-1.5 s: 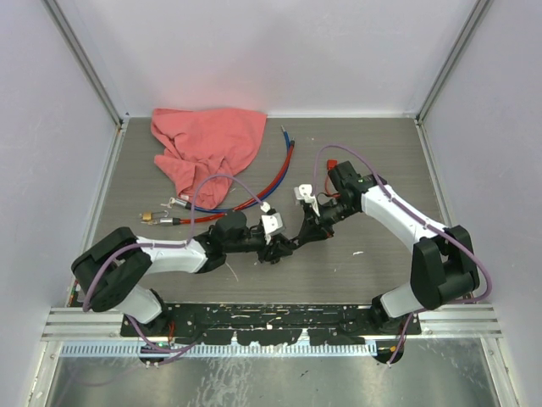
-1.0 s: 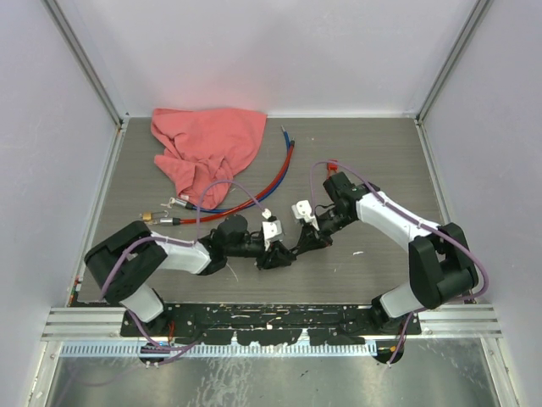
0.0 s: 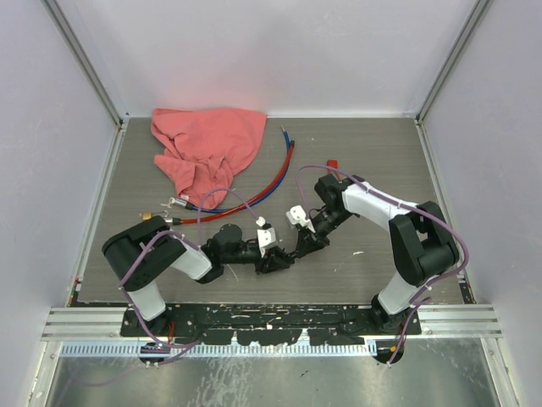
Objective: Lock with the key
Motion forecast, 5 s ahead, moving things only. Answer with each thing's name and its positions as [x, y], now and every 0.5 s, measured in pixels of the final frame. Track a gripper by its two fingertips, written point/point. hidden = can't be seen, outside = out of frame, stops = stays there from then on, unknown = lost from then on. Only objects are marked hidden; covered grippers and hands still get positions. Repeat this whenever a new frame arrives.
black padlock: [284, 259] [283, 258] [283, 257] [283, 257] [281, 257] [280, 257] [279, 257] [278, 257] [276, 256] stops
robot's left gripper: [287, 256]/[289, 262] [286, 254]/[288, 261] [285, 253]/[287, 260] [285, 253]/[287, 260] [285, 253]/[286, 260] [284, 254]/[286, 260] [284, 254]/[286, 261] [284, 254]/[285, 261] [281, 254]/[283, 261] [280, 253]/[282, 260] [270, 244]/[279, 260]
robot's right gripper: [297, 257]/[296, 255] [300, 256]/[295, 245] [301, 254]/[297, 245] [299, 253]/[299, 252] [297, 254]/[296, 253] [295, 252]/[294, 251] [293, 254]/[293, 253] [292, 256]/[291, 255] [286, 256]/[286, 255] [283, 256]/[283, 254] [285, 249]/[285, 248]

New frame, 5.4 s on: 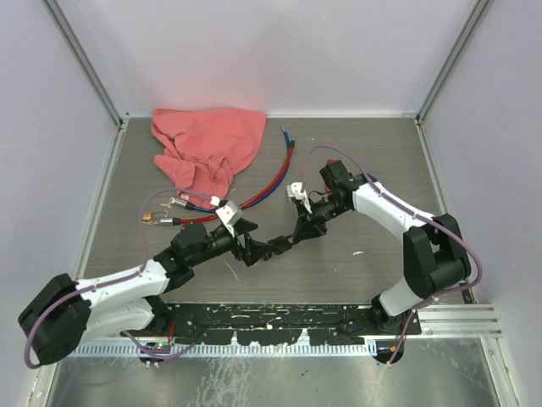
black padlock: [280, 245] [289, 237] [290, 237] [290, 237] [290, 237] [290, 236] [291, 234] [294, 228] [297, 222] [310, 211] [342, 190]
black-headed keys: [267, 254] [272, 248] [273, 248] [273, 247] [274, 247] [274, 247] [272, 247] [265, 245] [257, 244] [269, 237] [320, 222]
robot's left gripper: [258, 226]/[272, 245] [249, 232]/[265, 242] [257, 240]/[269, 244] [260, 241]/[273, 244] [268, 246]/[278, 250] [268, 241]/[276, 244] [273, 241]/[274, 242] [267, 240]/[268, 241] [250, 239]/[251, 240] [256, 234]/[257, 235] [319, 214]/[320, 214]
robot's right gripper: [294, 239]/[294, 237] [302, 233]/[302, 231] [303, 233]/[303, 231] [304, 232]/[303, 231] [303, 232]/[303, 231] [303, 232]/[303, 231] [304, 232]/[303, 230] [303, 230]/[302, 228] [305, 228]/[305, 227] [317, 209]/[317, 208] [349, 192]/[350, 191]

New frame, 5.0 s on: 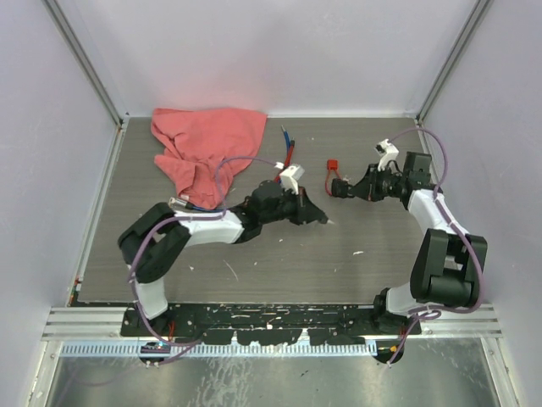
black padlock: [344, 188] [367, 184] [370, 190] [370, 191] [376, 194] [378, 196] stops
black-headed keys: [324, 220] [365, 217] stops
robot's left gripper: [323, 214]/[324, 214] [364, 210]/[365, 210] [371, 204]/[372, 204] [357, 209]/[366, 211] [328, 214]/[338, 218] [276, 231]/[288, 237] [239, 229]/[260, 237] [226, 216]/[252, 223] [228, 214]/[249, 206] [211, 218]/[217, 205] [209, 224]/[214, 211]
robot's right gripper: [350, 191]/[352, 191] [372, 187]/[374, 187] [375, 193]/[376, 194] [377, 187]/[382, 190] [384, 189]/[391, 191] [382, 184]/[389, 186] [370, 170]/[376, 167] [337, 177]/[341, 169] [335, 189]/[339, 180] [334, 189]/[338, 181] [332, 191]/[335, 184]

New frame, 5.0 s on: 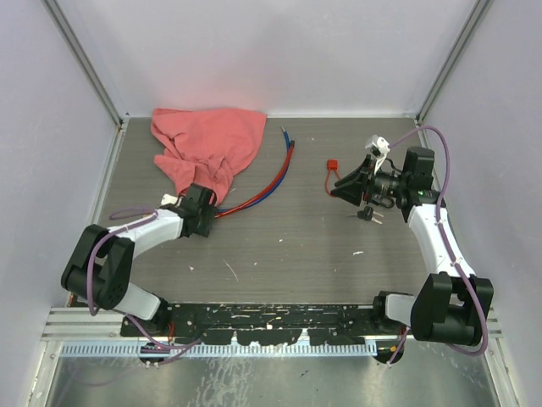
red cable lock: [241, 205] [241, 205] [241, 216] [241, 221] [241, 225] [249, 231] [262, 235] [273, 235] [281, 236] [284, 236] [288, 233]
robot's left gripper: [209, 225]/[213, 212] [210, 221]/[212, 212] [211, 219]/[211, 218] [198, 220]/[199, 219] [205, 213]/[206, 212] [221, 208]/[221, 207] [236, 203]/[237, 203] [255, 198]/[256, 198] [261, 196]/[262, 196] [268, 195]/[269, 195] [275, 195]/[276, 196]
robot's right gripper: [332, 191]/[335, 184] [331, 192]/[335, 185] [332, 193]/[335, 185] [330, 193]/[334, 186] [312, 204]/[314, 196] [307, 209]/[309, 199] [299, 218]/[301, 205] [288, 223]/[291, 208] [284, 225]/[286, 210] [286, 231]/[286, 213] [284, 228]/[285, 211]

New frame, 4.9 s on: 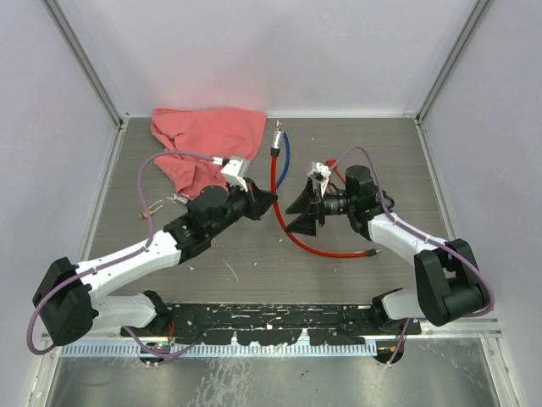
red cable lock: [288, 233] [289, 232] [290, 231] [289, 231] [290, 232] [291, 234] [293, 235] [282, 234] [256, 234] [248, 233] [247, 233]
robot's left gripper: [274, 194]/[275, 195] [277, 195]/[278, 196] [279, 195]/[280, 195] [279, 195]/[280, 195] [269, 189]/[286, 193] [262, 168]/[277, 166] [278, 175]/[287, 173] [281, 171]/[283, 172] [264, 177]/[265, 179] [260, 181]/[261, 184] [262, 183]/[262, 185]
robot's right gripper: [285, 228]/[285, 211] [281, 227]/[282, 211] [276, 228]/[278, 213] [275, 222]/[277, 212] [276, 219]/[277, 217] [278, 221]/[278, 219] [279, 222]/[279, 220] [280, 222]/[281, 209] [310, 189]/[311, 155] [296, 172]/[294, 148] [282, 166]/[282, 156]

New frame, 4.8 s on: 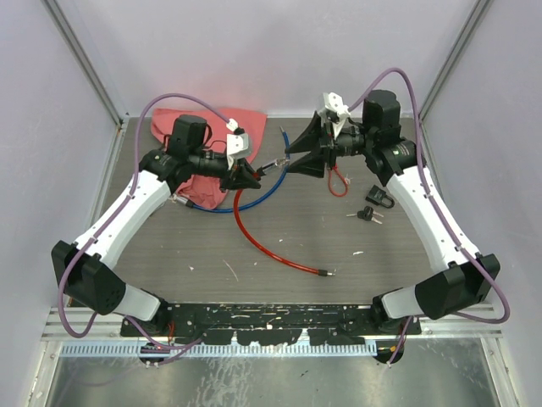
red cable lock: [247, 233] [246, 233] [245, 234] [242, 235] [240, 236] [240, 229] [237, 207] [232, 170] [233, 166] [240, 156] [246, 147]
robot's left gripper: [261, 182]/[261, 185] [262, 183]/[262, 185] [258, 184]/[258, 186] [255, 182]/[256, 184] [253, 184]/[254, 186] [249, 165]/[249, 166] [251, 144]/[251, 145] [248, 102]/[249, 104] [248, 100]/[249, 101] [251, 93]/[252, 93] [258, 83]/[260, 84]
robot's right gripper: [286, 168]/[285, 151] [281, 162]/[281, 160] [280, 162]/[280, 161] [278, 162]/[279, 161] [298, 165]/[304, 153] [312, 205]/[313, 185] [312, 217]/[311, 196] [310, 210]/[309, 191] [287, 216]/[290, 202] [275, 196]/[283, 204] [276, 188]/[284, 210]

